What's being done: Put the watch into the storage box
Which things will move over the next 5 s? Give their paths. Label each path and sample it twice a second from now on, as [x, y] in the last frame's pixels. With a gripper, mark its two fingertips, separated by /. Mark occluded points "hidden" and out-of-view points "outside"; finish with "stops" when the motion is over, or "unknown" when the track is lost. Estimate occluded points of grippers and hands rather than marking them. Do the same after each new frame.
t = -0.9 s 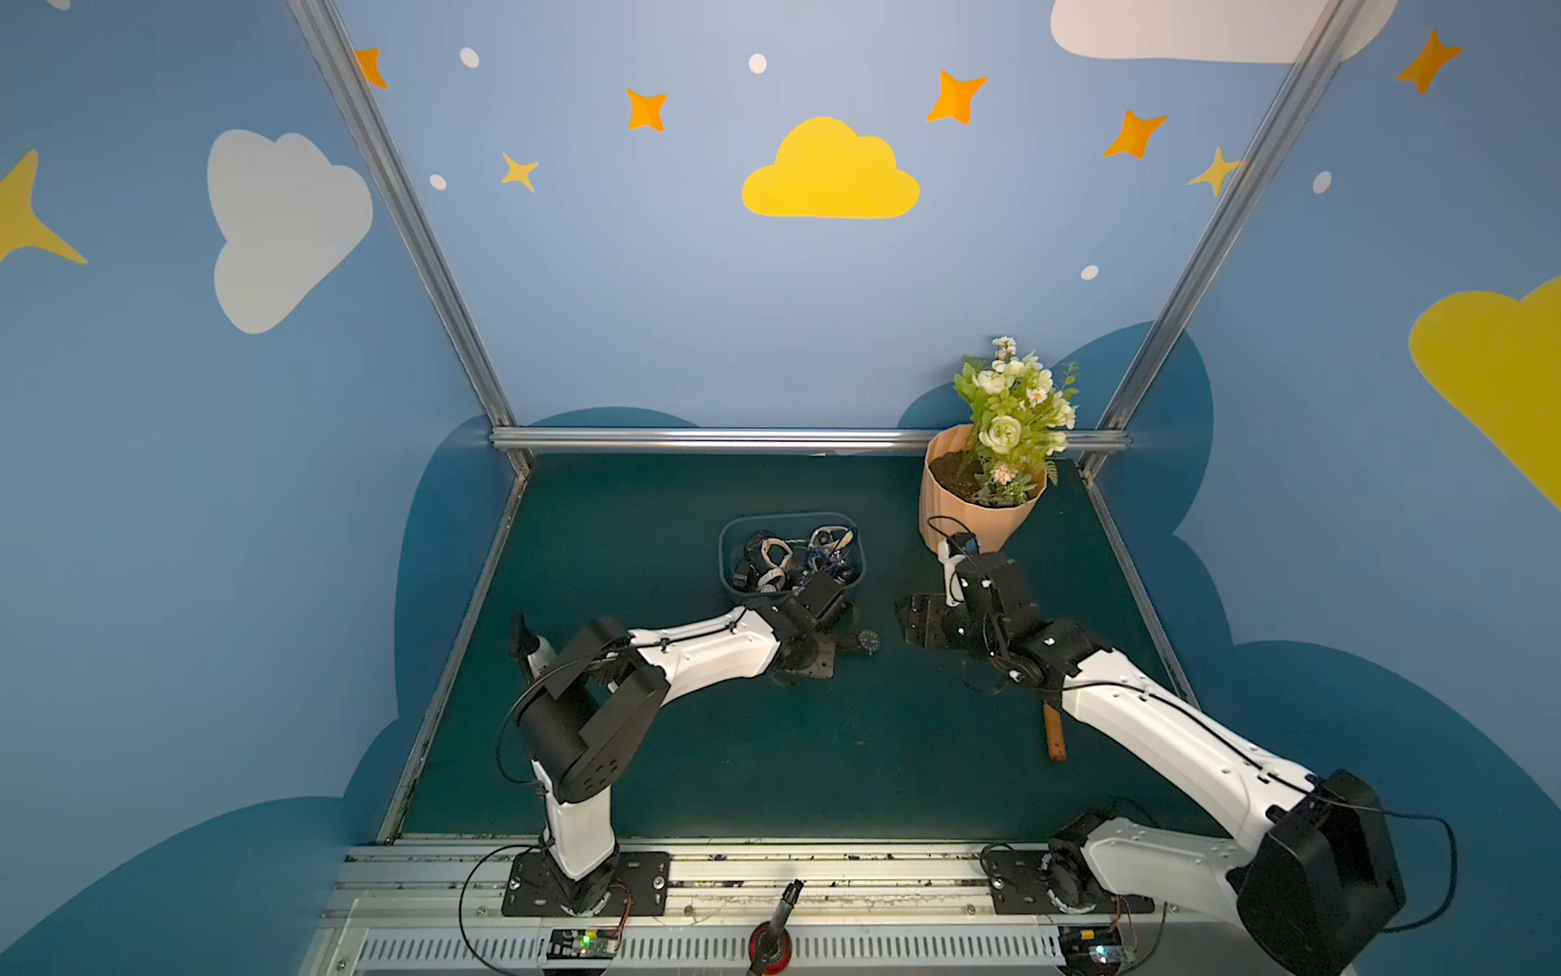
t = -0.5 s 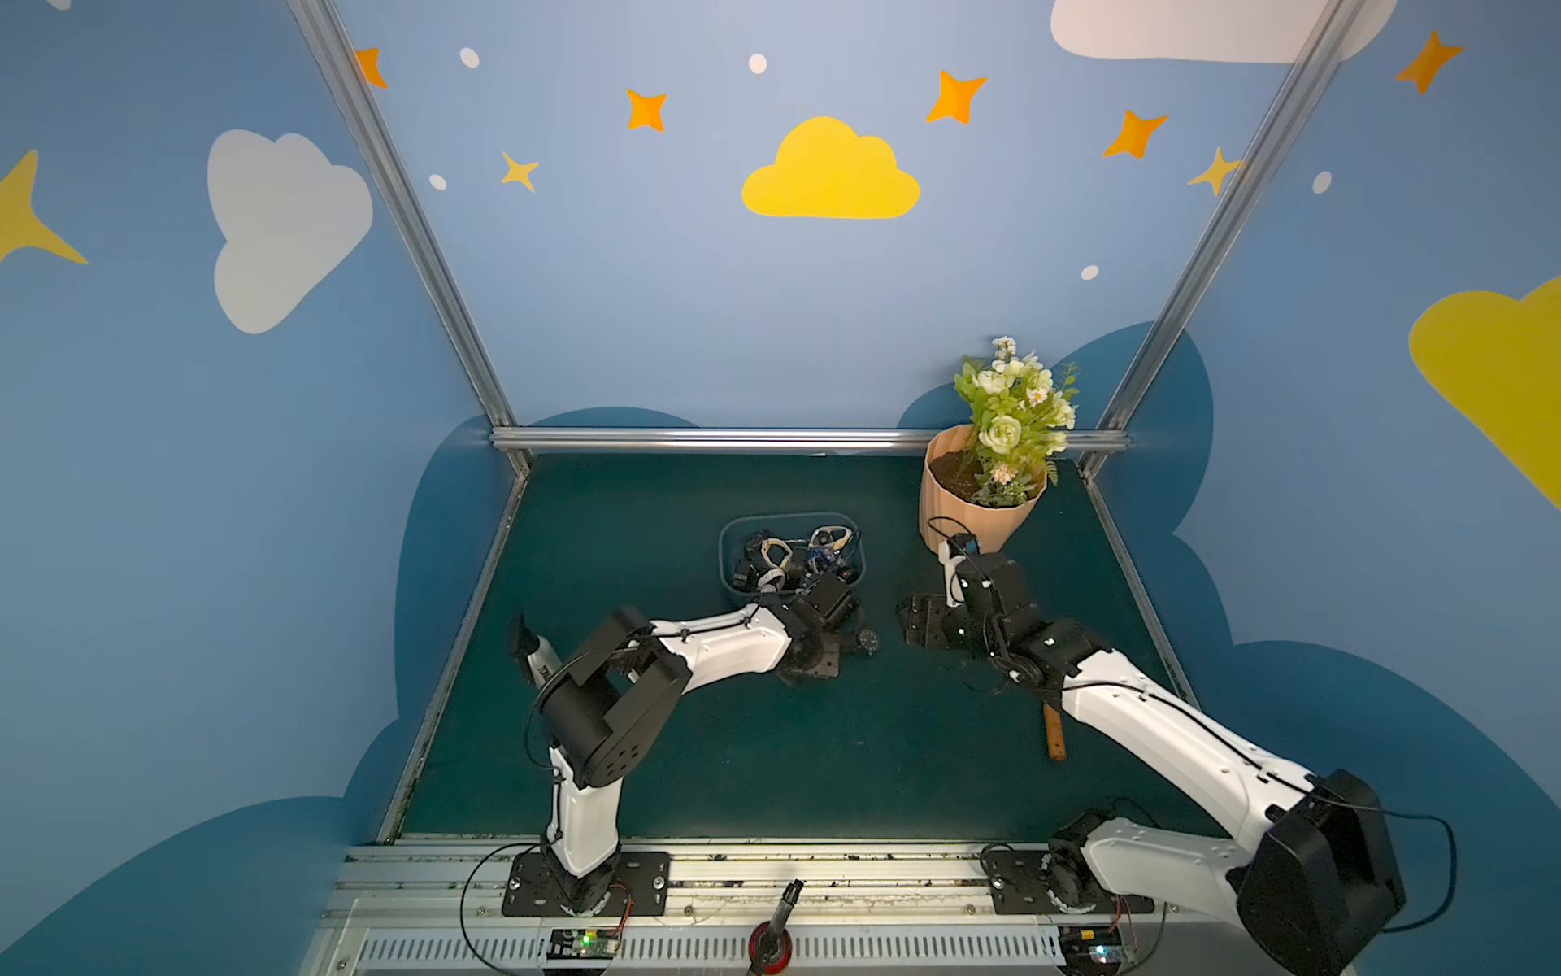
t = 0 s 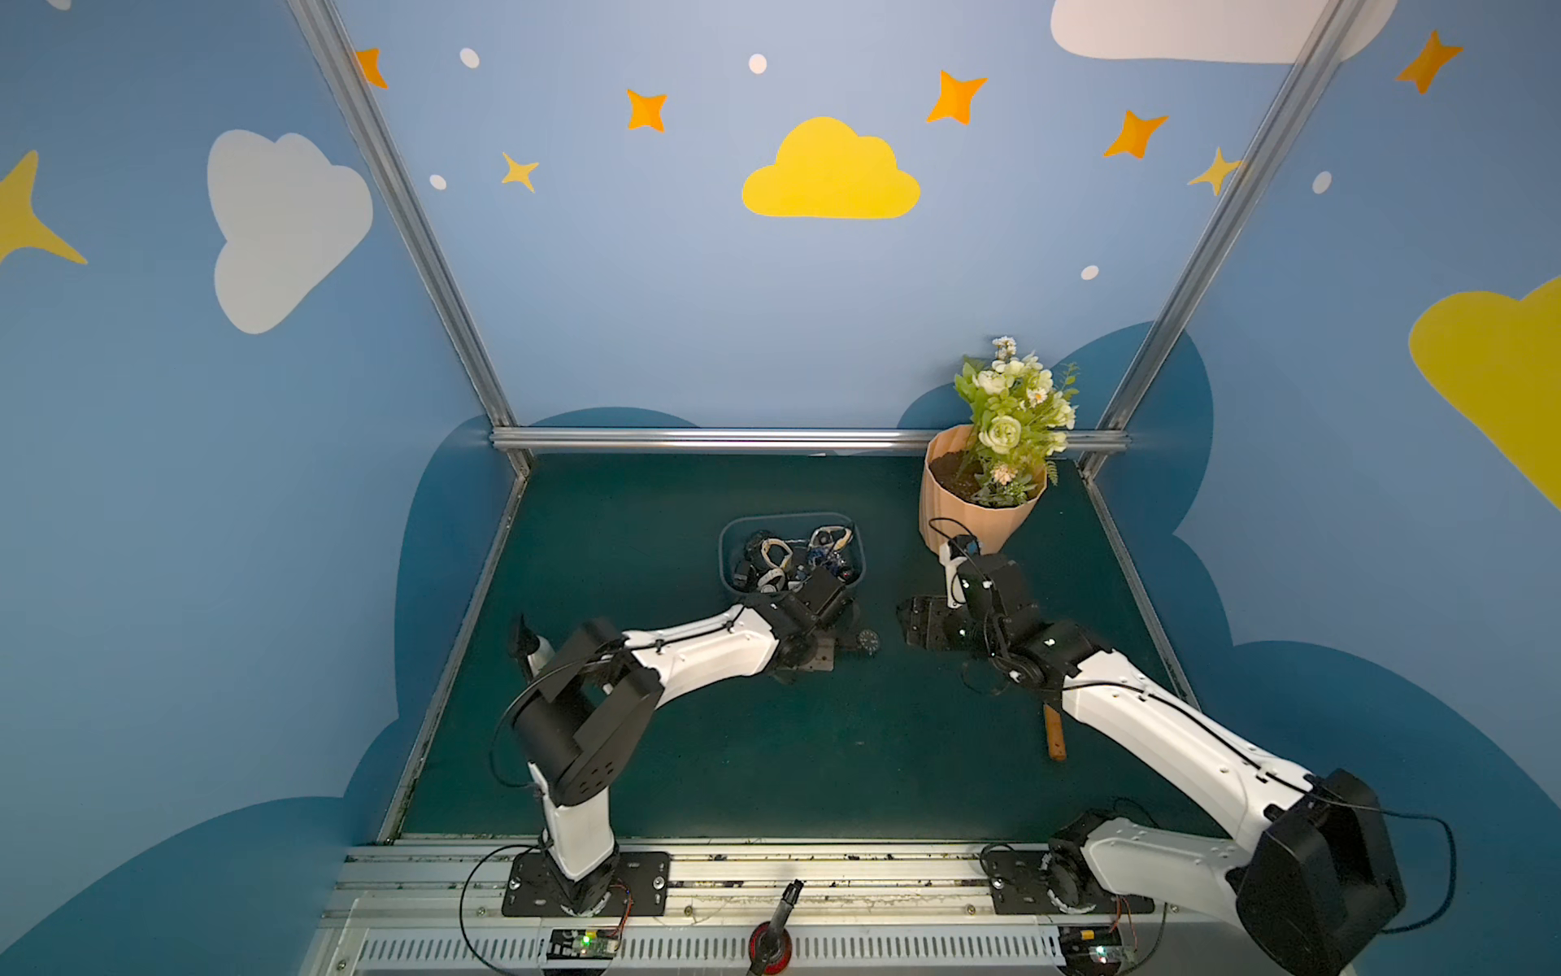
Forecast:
black watch: [803, 671] hidden hidden hidden hidden [771, 549] stops
left gripper: [829, 669]/[829, 649] [758, 664]/[751, 644] [772, 596]/[771, 577] [780, 568]/[780, 545] [785, 554]/[785, 526] [785, 552]/[783, 520] [745, 631]/[733, 595] [734, 651]/[719, 615] stops
right gripper: [902, 642]/[898, 603] [895, 642]/[890, 603] [891, 640]/[886, 601] [894, 636]/[889, 597] [898, 631]/[894, 592] [901, 627]/[896, 588] [887, 627]/[884, 590] [861, 647]/[855, 610] [847, 655]/[839, 620] [838, 656]/[829, 623] [828, 642]/[819, 612]

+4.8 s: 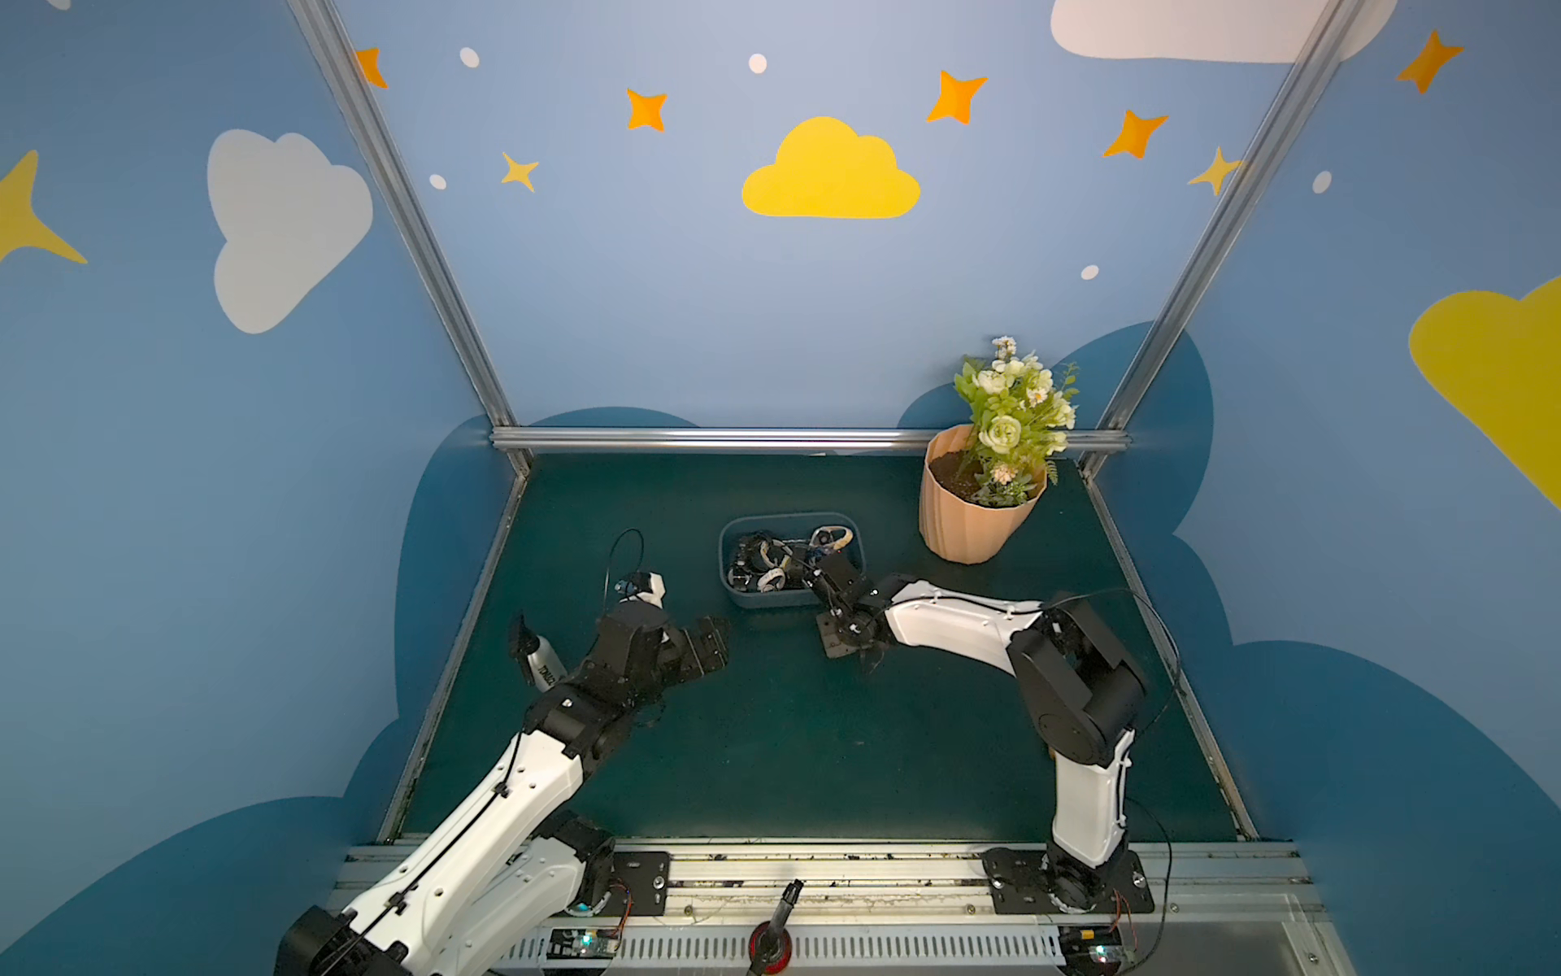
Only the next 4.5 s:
black watch with round dial: [846, 642] [832, 603] [818, 563] [806, 532] stops
left gripper: [727, 661]/[712, 622] [728, 662]/[713, 623] [729, 663]/[714, 624] [729, 664]/[715, 625] [729, 664]/[715, 625] [717, 662]/[702, 622] [691, 658]/[677, 618] [654, 651]/[641, 617] [654, 627]/[644, 595] [651, 622]/[641, 588]
right gripper: [832, 656]/[822, 625] [821, 615]/[812, 585] [811, 573]/[803, 546] [800, 540]/[792, 514] [788, 541]/[779, 511] [834, 572]/[826, 536] [918, 617]/[914, 577] [980, 637]/[980, 600] [990, 647]/[985, 612] [995, 637]/[990, 603]

